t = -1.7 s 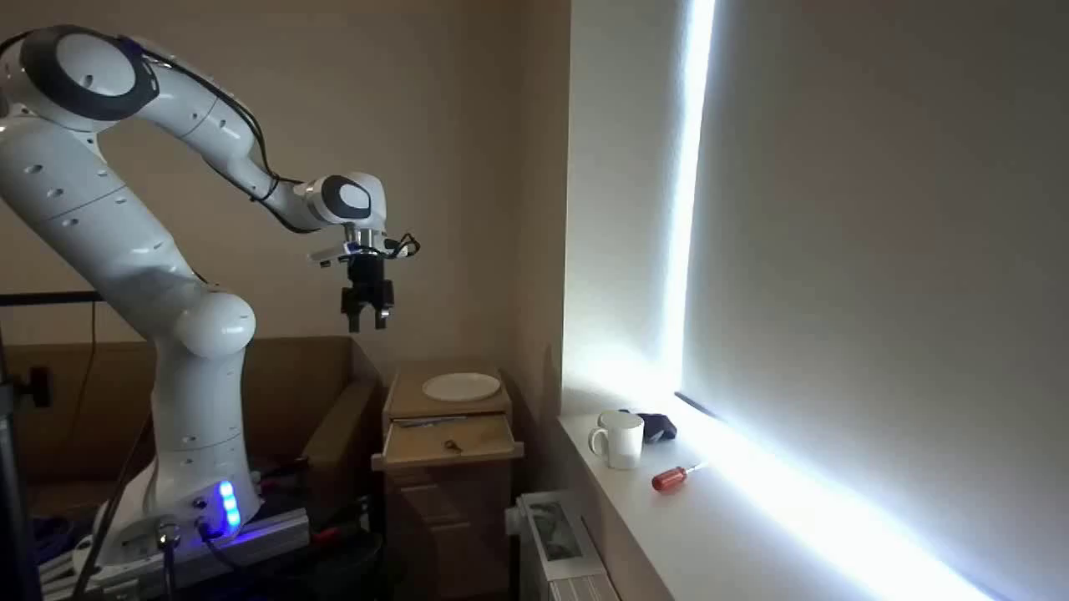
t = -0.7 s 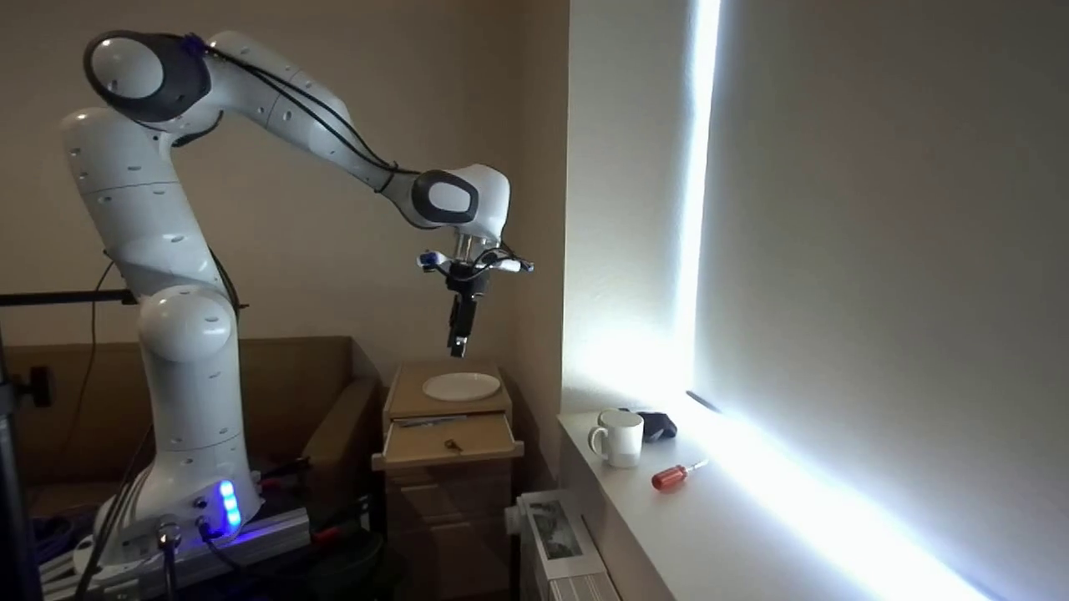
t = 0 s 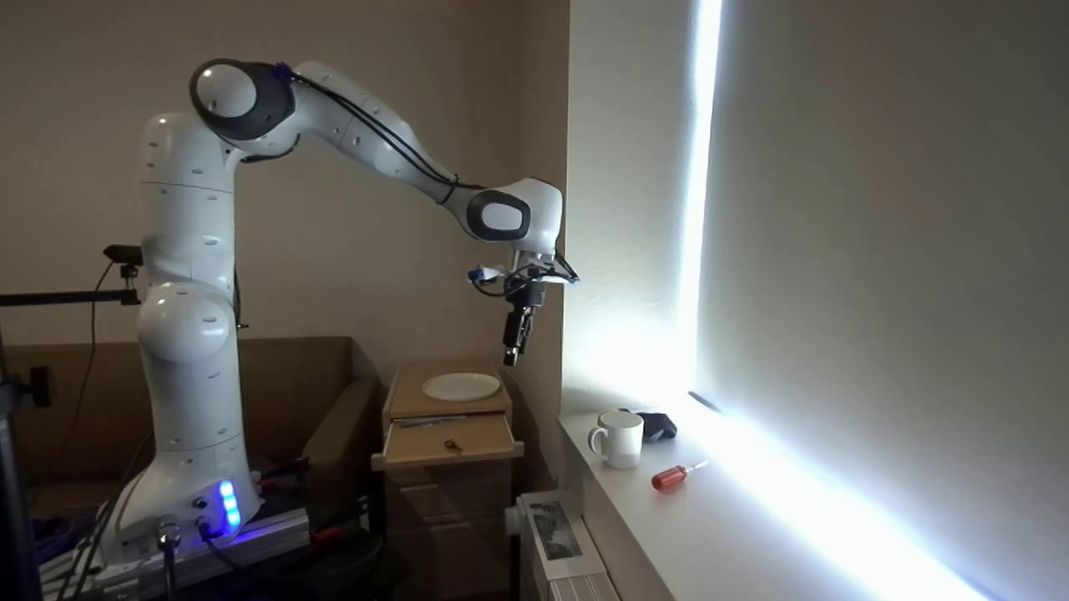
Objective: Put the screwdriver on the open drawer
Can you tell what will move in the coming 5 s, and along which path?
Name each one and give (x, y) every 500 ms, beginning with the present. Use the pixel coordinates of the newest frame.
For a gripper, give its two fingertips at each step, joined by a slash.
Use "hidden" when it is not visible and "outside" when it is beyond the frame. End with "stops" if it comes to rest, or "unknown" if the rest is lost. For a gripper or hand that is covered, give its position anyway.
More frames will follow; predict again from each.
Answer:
gripper: (511, 365)/(519, 354) (574, 382)/(592, 369) (594, 404)/(622, 394) (638, 438)/(678, 432) (620, 439)/(664, 442) (621, 451)/(666, 462) (648, 453)/(692, 464) (648, 460)/(691, 470) (648, 474)/(689, 486) (668, 488)/(690, 494) (671, 488)/(687, 492)

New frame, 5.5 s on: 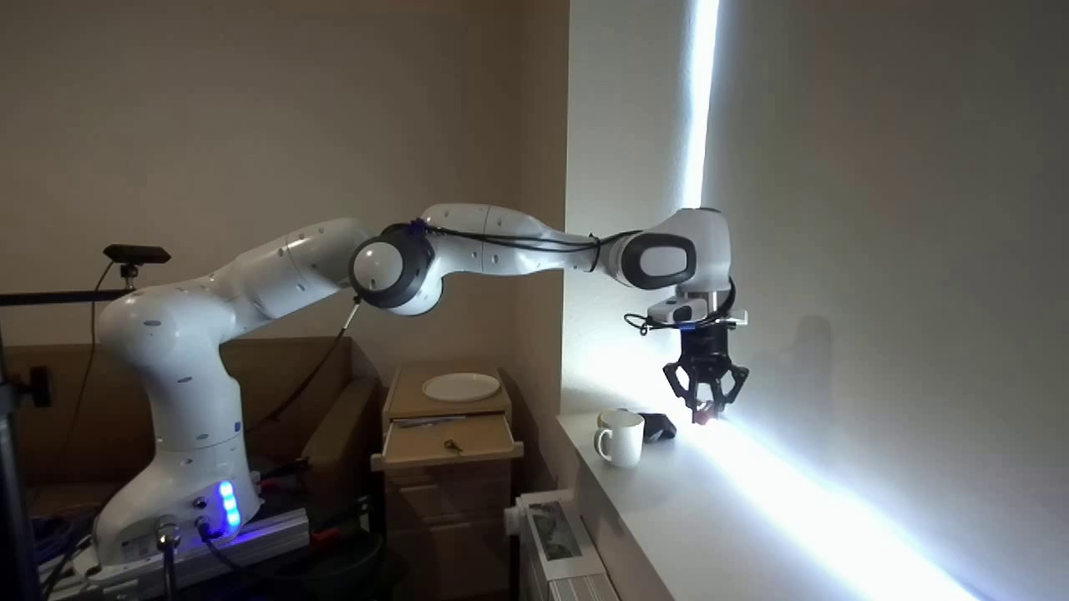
red-handled screwdriver: (703, 412) (717, 371) (730, 331) (718, 325) (706, 320) (694, 319) (684, 338) (682, 349) (686, 357) (680, 373) (683, 378)
gripper: (698, 424)/(718, 426) (721, 359)/(745, 356) (732, 340)/(756, 336) (720, 346)/(738, 342) (708, 325)/(717, 323) (721, 318)/(726, 316) (709, 347)/(709, 345) (717, 349)/(709, 348) (719, 352)/(710, 352) (708, 375)/(694, 375) (709, 376)/(695, 377)

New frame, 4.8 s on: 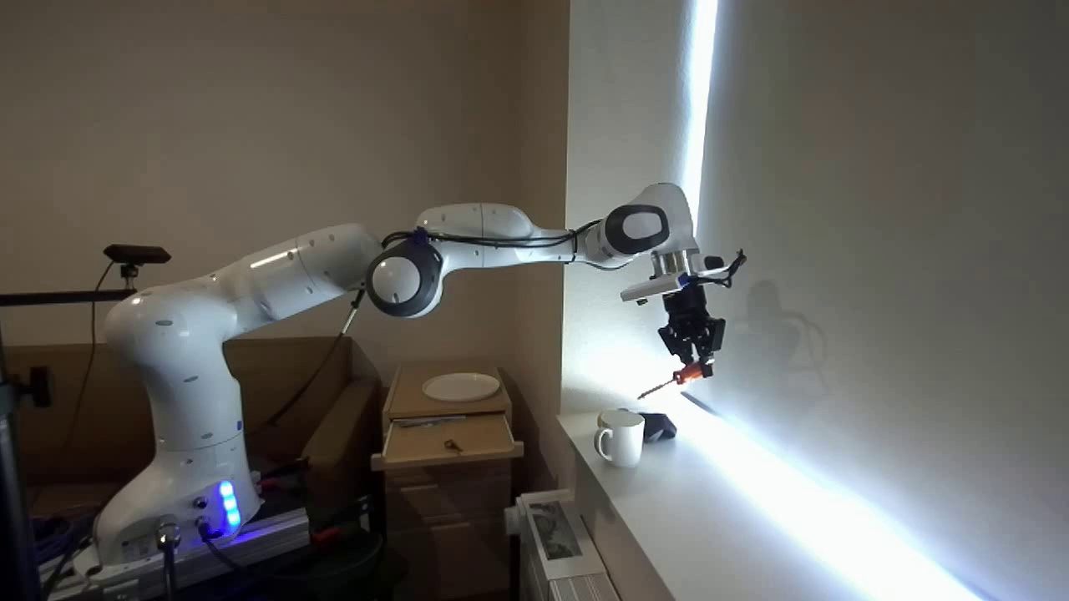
red-handled screwdriver: (683, 377) (683, 380) (683, 383) (684, 386) (698, 394) (702, 401) (694, 399) (690, 389) (683, 391) (668, 390) (651, 390)
gripper: (709, 376)/(695, 377) (709, 376)/(695, 377) (709, 376)/(695, 377) (708, 386)/(693, 387) (713, 404)/(695, 405) (721, 403)/(702, 404) (691, 404)/(676, 407) (687, 380)/(675, 384) (666, 393)/(656, 397) (628, 397)/(622, 401) (635, 392)/(634, 396)

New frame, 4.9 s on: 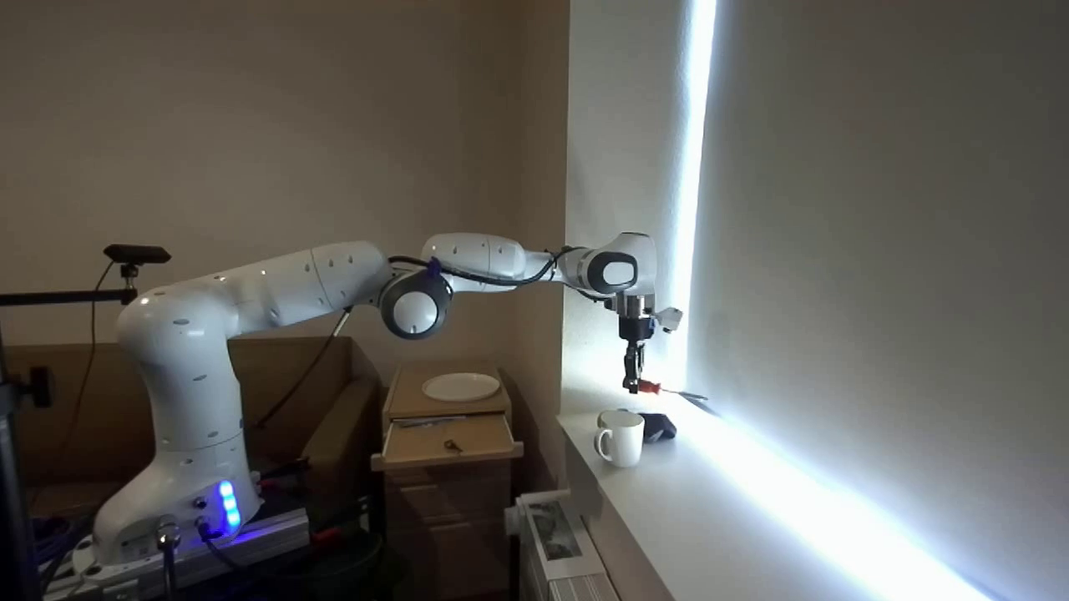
red-handled screwdriver: (656, 389) (637, 391) (634, 393) (635, 393) (627, 369) (608, 351) (608, 346) (577, 387) (514, 464) (483, 539) (484, 563)
gripper: (637, 389)/(635, 393) (618, 393)/(619, 398) (616, 403)/(619, 407) (624, 396)/(628, 400) (613, 373)/(619, 376) (589, 357)/(597, 357) (590, 353)/(598, 354) (572, 384)/(580, 385) (493, 471)/(503, 474) (469, 550)/(481, 552) (466, 570)/(478, 572)

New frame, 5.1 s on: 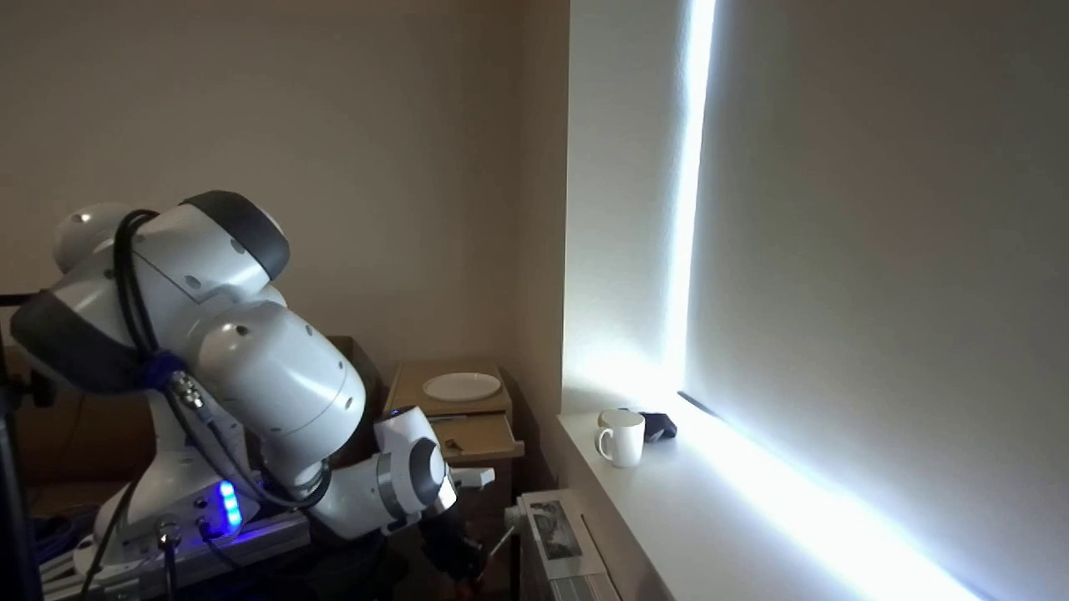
red-handled screwdriver: (484, 566) (511, 562) (533, 554) (534, 544) hidden hidden hidden hidden hidden (421, 336) (423, 354)
gripper: (466, 583)/(479, 585) (497, 594)/(513, 594) outside (516, 580)/(533, 580) (531, 501)/(545, 497) (515, 468)/(529, 463) (522, 427)/(535, 421) (472, 387)/(483, 380) (459, 379)/(470, 371) (440, 345)/(447, 337) (419, 373)/(423, 364)

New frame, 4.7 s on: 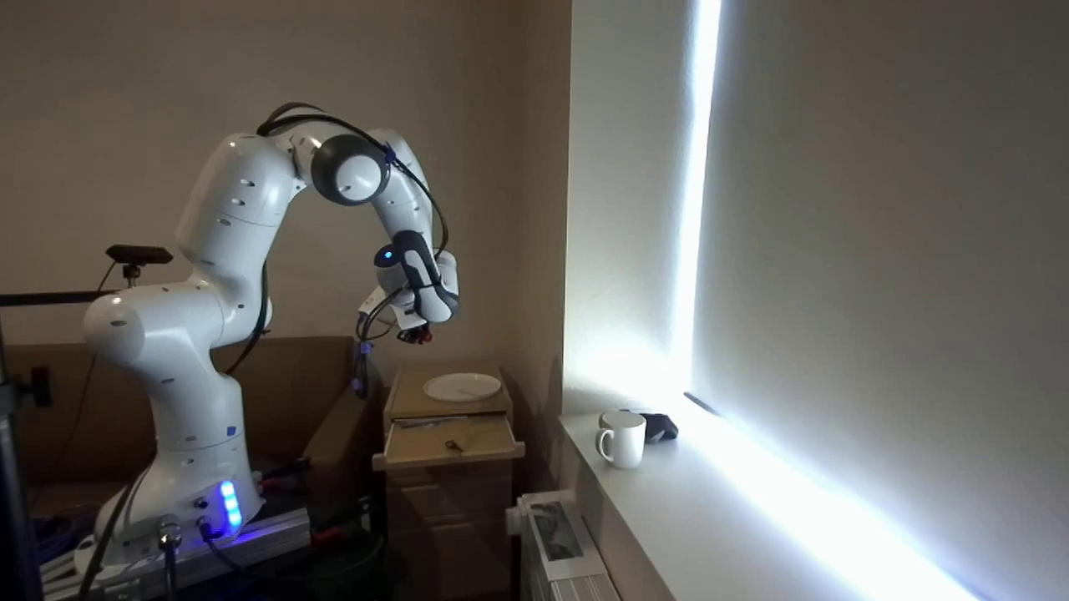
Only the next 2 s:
red-handled screwdriver: (421, 336) (425, 371) (427, 395) (429, 415) (431, 434)
gripper: (417, 342)/(423, 334) (426, 390)/(430, 381) (433, 412)/(438, 403) (425, 434)/(432, 426) (426, 441)/(434, 433)

